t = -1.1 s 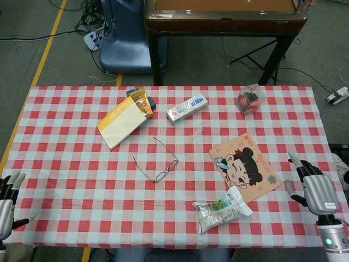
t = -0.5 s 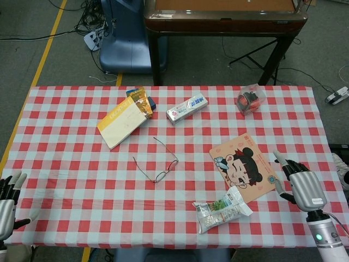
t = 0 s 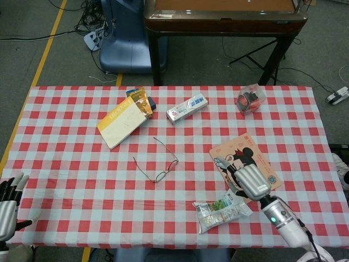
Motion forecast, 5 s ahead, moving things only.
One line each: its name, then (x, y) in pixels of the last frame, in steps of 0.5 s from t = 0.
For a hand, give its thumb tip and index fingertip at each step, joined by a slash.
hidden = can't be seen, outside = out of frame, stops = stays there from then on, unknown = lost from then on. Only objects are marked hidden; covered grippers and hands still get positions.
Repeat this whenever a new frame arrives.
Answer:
thin-framed round eyeglasses: (159, 165) (159, 165) (159, 165) (159, 165) (169, 173) (175, 177) (174, 176) (173, 176) (171, 177) stops
right robot hand: (228, 181)/(218, 157) (197, 178)/(183, 159) (186, 176)/(173, 159) (186, 176)/(172, 159) (194, 183)/(180, 166) (196, 180)/(182, 164) (199, 180)/(185, 163) (202, 175)/(188, 157) (193, 176)/(179, 158) (187, 184)/(173, 166) (183, 188)/(170, 173)

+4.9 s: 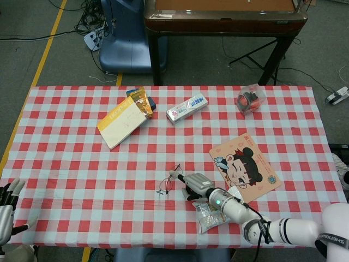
right robot hand: (183, 188)/(170, 172) (182, 188)/(170, 173) (183, 183)/(169, 167) (187, 201)/(167, 185) (183, 211)/(162, 198) (171, 209)/(151, 195) (171, 196)/(153, 181) (176, 190)/(162, 175) (179, 188)/(167, 173) (183, 186)/(171, 171) (192, 177)/(178, 160)

